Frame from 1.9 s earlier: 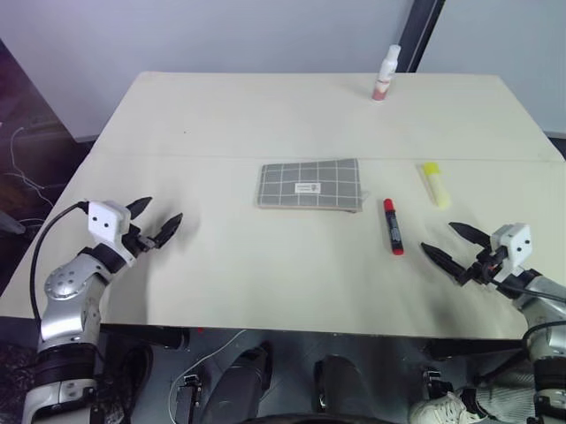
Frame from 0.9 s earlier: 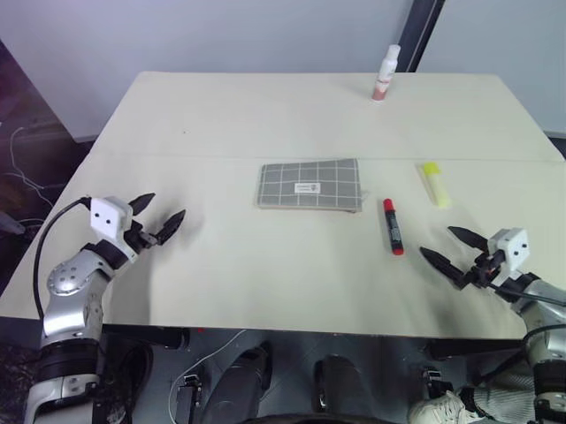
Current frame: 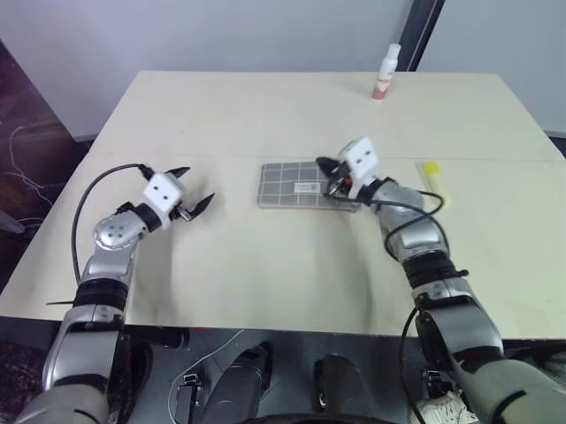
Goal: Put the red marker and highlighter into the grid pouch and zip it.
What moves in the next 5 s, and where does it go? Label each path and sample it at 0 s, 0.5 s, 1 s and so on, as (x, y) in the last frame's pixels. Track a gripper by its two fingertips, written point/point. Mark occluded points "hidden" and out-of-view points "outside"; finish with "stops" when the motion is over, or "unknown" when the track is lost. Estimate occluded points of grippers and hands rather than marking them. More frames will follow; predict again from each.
gray grid pouch: (310, 185) (304, 183) (292, 183) (280, 183) (275, 178) (279, 170) (279, 170) (293, 180) (307, 188) (294, 188) (293, 189)
yellow highlighter: (437, 185) (428, 180) (426, 179) (424, 178) (422, 178) (422, 178) (422, 178) (422, 178) (422, 178) (428, 180) (430, 180)
left gripper: (190, 168)/(215, 193) (252, 170)/(260, 204) (242, 177)/(248, 201) (232, 184)/(237, 198) (228, 187)/(232, 194) (230, 178)/(234, 185) (232, 177)/(235, 184) (243, 183)/(247, 189) (255, 189)/(259, 194) (244, 191)/(249, 197) (244, 191)/(247, 197)
right gripper: (319, 158)/(315, 162) (318, 177)/(311, 180) (330, 183)/(316, 193) (341, 189)/(321, 206) (342, 198)/(317, 219) (330, 183)/(302, 196) (323, 184)/(310, 189) (292, 197)/(285, 201) (262, 208)/(258, 214) (290, 208)/(274, 233) (358, 189)/(326, 207)

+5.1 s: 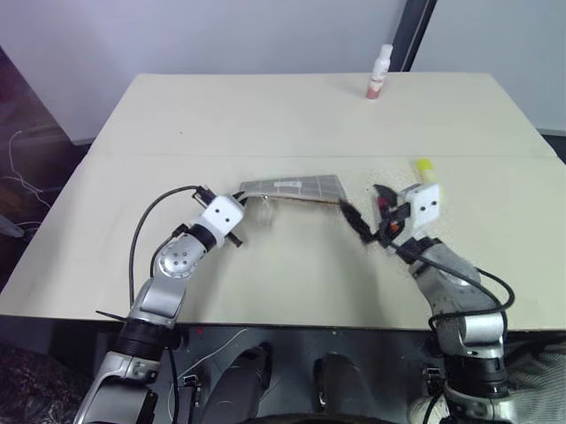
gray grid pouch: (294, 189) (296, 186) (294, 190) (300, 192) (300, 190) (302, 181) (305, 181) (308, 189) (306, 195) (303, 197) (303, 201)
yellow highlighter: (430, 180) (430, 180) (430, 180) (364, 179) (357, 221) (350, 214) (341, 204) (321, 207) (306, 205) (305, 205) (299, 207)
left gripper: (244, 191)/(248, 197) (246, 188)/(249, 194) (245, 191)/(249, 197) (251, 187)/(255, 194) (252, 186)/(256, 193) (255, 186)/(258, 193) (259, 191)/(262, 198) (266, 197)/(267, 204) (271, 210)/(271, 217) (269, 209)/(270, 216) (259, 197)/(260, 203)
right gripper: (373, 185)/(339, 200) (441, 178)/(414, 178) (433, 182)/(422, 185) (373, 178)/(360, 191) (366, 217)/(357, 232) (359, 209)/(350, 223) (350, 201)/(340, 214) (327, 200)/(322, 215) (316, 203)/(308, 214) (318, 202)/(308, 220) (325, 204)/(314, 242)

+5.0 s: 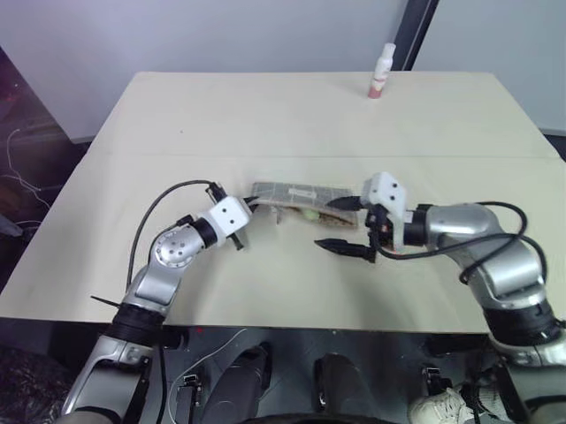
gray grid pouch: (303, 201) (287, 190) (291, 191) (293, 192) (299, 192) (309, 193) (306, 199) (323, 188) (325, 214) (325, 209) (327, 209)
red marker: hidden (390, 223) (390, 223) (359, 185) (321, 212) (311, 205) (301, 205) hidden hidden hidden hidden
yellow highlighter: (299, 207) (284, 193) (290, 194) hidden hidden hidden hidden hidden hidden hidden hidden
left gripper: (259, 197)/(260, 203) (240, 183)/(242, 190) (245, 185)/(248, 192) (246, 185)/(249, 193) (254, 188)/(257, 195) (269, 196)/(271, 203) (265, 201)/(267, 208) (272, 196)/(273, 203) (279, 208)/(279, 215) (280, 201)/(280, 208) (281, 201)/(281, 208)
right gripper: (325, 204)/(314, 242) (396, 206)/(366, 225) (395, 231)/(377, 235) (378, 194)/(368, 205) (338, 214)/(331, 225) (317, 202)/(313, 211) (304, 206)/(299, 212) (337, 191)/(325, 216) (316, 238)/(301, 257) (297, 218)/(274, 229) (287, 215)/(279, 218)

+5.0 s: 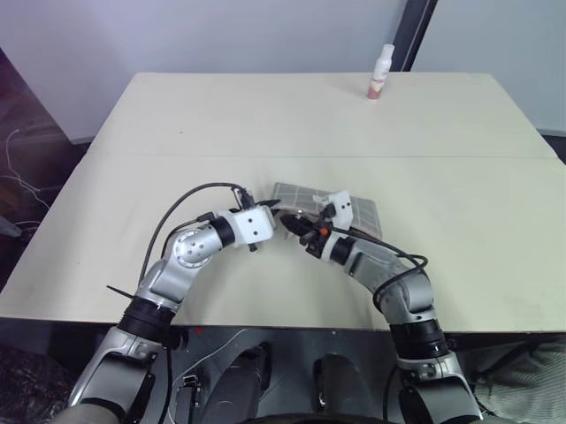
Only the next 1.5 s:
left gripper: (281, 201)/(281, 208) (260, 191)/(270, 206) (234, 178)/(256, 203) (214, 177)/(243, 203)
right gripper: (287, 215)/(279, 218) (323, 217)/(313, 228) (367, 219)/(351, 241) (384, 228)/(368, 256)

